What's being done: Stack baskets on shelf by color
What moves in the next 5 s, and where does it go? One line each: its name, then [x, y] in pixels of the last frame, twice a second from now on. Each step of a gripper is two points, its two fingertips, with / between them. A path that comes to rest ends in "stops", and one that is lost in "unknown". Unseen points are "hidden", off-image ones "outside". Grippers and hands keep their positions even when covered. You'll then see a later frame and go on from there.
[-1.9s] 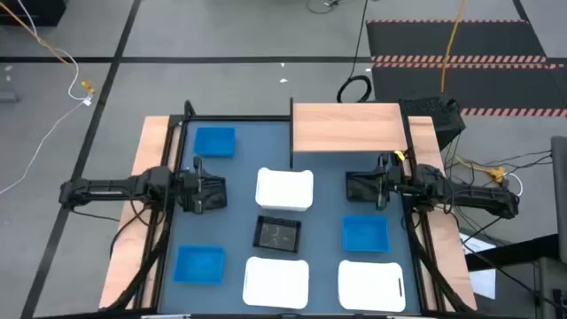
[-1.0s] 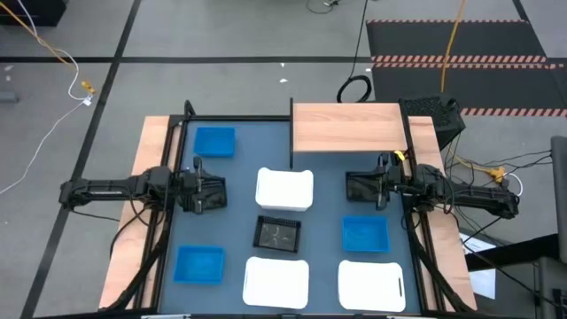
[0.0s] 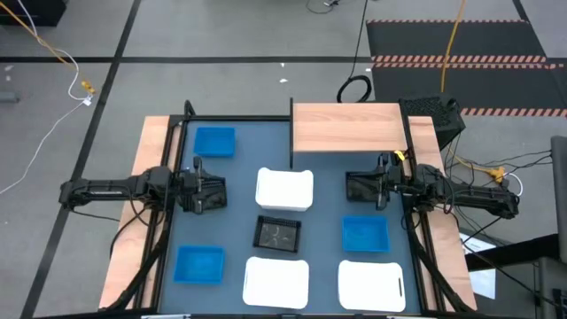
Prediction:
robot's left gripper: [225, 180]/[226, 189] [225, 176]/[226, 184] [223, 170]/[225, 179] [220, 161]/[222, 170] [217, 151]/[221, 158] [212, 141]/[217, 146] [222, 151]/[225, 157] [233, 164]/[236, 171] [240, 155]/[243, 163] [244, 149]/[247, 156] [243, 151]/[247, 159]
robot's right gripper: [354, 180]/[355, 177] [356, 178]/[356, 175] [357, 176]/[357, 173] [359, 157]/[360, 155] [353, 156]/[356, 151] [342, 167]/[344, 162] [341, 171]/[345, 166] [330, 175]/[332, 170] [337, 172]/[341, 167] [340, 185]/[345, 181] [345, 189]/[349, 186]

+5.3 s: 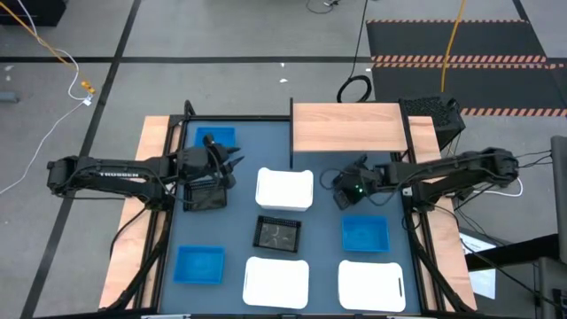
black plastic basket: [355, 190] [340, 192] [318, 178] [319, 138] [322, 112] [318, 110] [313, 110] [313, 119] stops
robot's left gripper: [241, 149]/[244, 156] [242, 134]/[246, 142] [243, 133]/[247, 141] [245, 134]/[249, 142] [245, 137]/[248, 145] [246, 133]/[249, 140] [253, 135]/[255, 144] [253, 137]/[255, 145] [253, 138]/[255, 146] [251, 142]/[253, 150] [247, 137]/[249, 145]
robot's right gripper: [336, 195]/[336, 195] [330, 196]/[330, 196] [322, 186]/[322, 186] [326, 133]/[327, 132] [313, 130]/[313, 129] [315, 125]/[315, 125] [309, 129]/[309, 129] [308, 138]/[308, 136] [310, 138]/[312, 129] [313, 186]/[315, 177] [302, 225]/[296, 218]

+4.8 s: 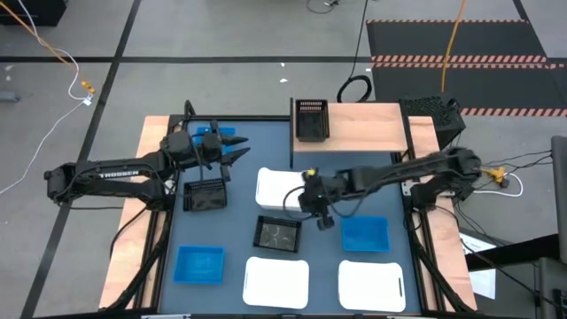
black plastic basket: [277, 234] [277, 234] [277, 234] [277, 214] [280, 151] [307, 121] [319, 111] [318, 117] [316, 122] [311, 123] [311, 118]
robot's right gripper: [301, 212]/[298, 203] [300, 230]/[293, 226] [298, 235]/[296, 234] [296, 225]/[295, 225] [299, 150]/[299, 149] [319, 117]/[319, 116] [321, 126]/[322, 123] [319, 135]/[320, 129] [315, 143]/[315, 137] [314, 142]/[314, 141] [311, 136]/[311, 135]

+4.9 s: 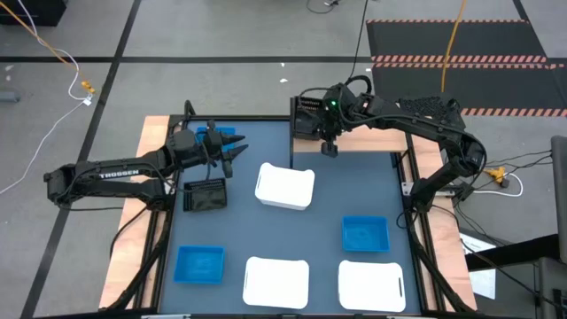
black plastic basket: [205, 195] [205, 195] [205, 195] [205, 195] [208, 193] [214, 194] [223, 197] [224, 198] [226, 198] [233, 196] [262, 159]
robot's left gripper: [245, 137]/[248, 145] [245, 139]/[248, 147] [220, 129]/[225, 136] [206, 120]/[212, 126] [204, 118]/[210, 124] [204, 119]/[210, 124] [204, 120]/[211, 126] [204, 120]/[211, 125] [204, 119]/[211, 125] [205, 120]/[211, 125] [215, 130]/[220, 137]
robot's right gripper: [310, 134]/[310, 133] [313, 138]/[313, 133] [292, 149]/[292, 141] [232, 190]/[230, 183] [222, 200]/[219, 194] [227, 208]/[223, 203] [232, 206]/[228, 201] [237, 212]/[233, 206] [240, 217]/[237, 211] [238, 218]/[238, 218] [268, 182]/[268, 182]

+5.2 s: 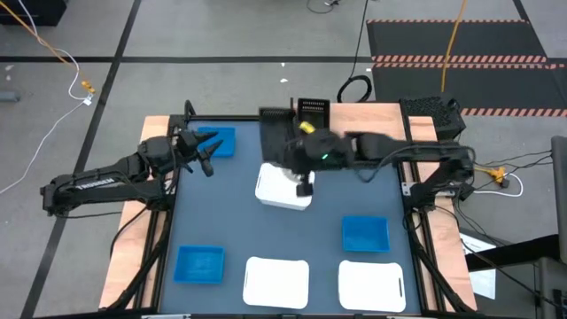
black plastic basket: [278, 136] [289, 128] [299, 120] [310, 112] [311, 115] [311, 119] [312, 123] stops
robot's left gripper: [220, 133]/[224, 140] [236, 132]/[241, 139] stops
robot's right gripper: [279, 159]/[279, 159] [284, 122]/[284, 122] [296, 123]/[296, 123] [303, 125]/[303, 125] [304, 140]/[304, 140] [311, 136]/[311, 130] [315, 134]/[317, 125] [316, 143]/[316, 137] [317, 140]/[317, 135] [307, 183]/[306, 177] [313, 190]/[310, 186]

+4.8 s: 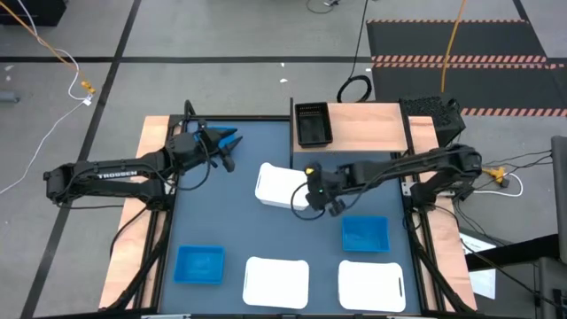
white plastic basket: [284, 186] [284, 186] [310, 152] [336, 117] [354, 96] [345, 113] [351, 106] [358, 103] [358, 109] [356, 115] [347, 118]
robot's right gripper: [311, 192]/[308, 187] [312, 187]/[308, 184] [310, 194]/[310, 194] [319, 141]/[319, 141] [361, 127]/[361, 127] [351, 139]/[351, 139] [358, 133]/[358, 133] [357, 129]/[357, 129] [353, 135]/[353, 135] [354, 137]/[354, 136] [348, 140]/[348, 139]

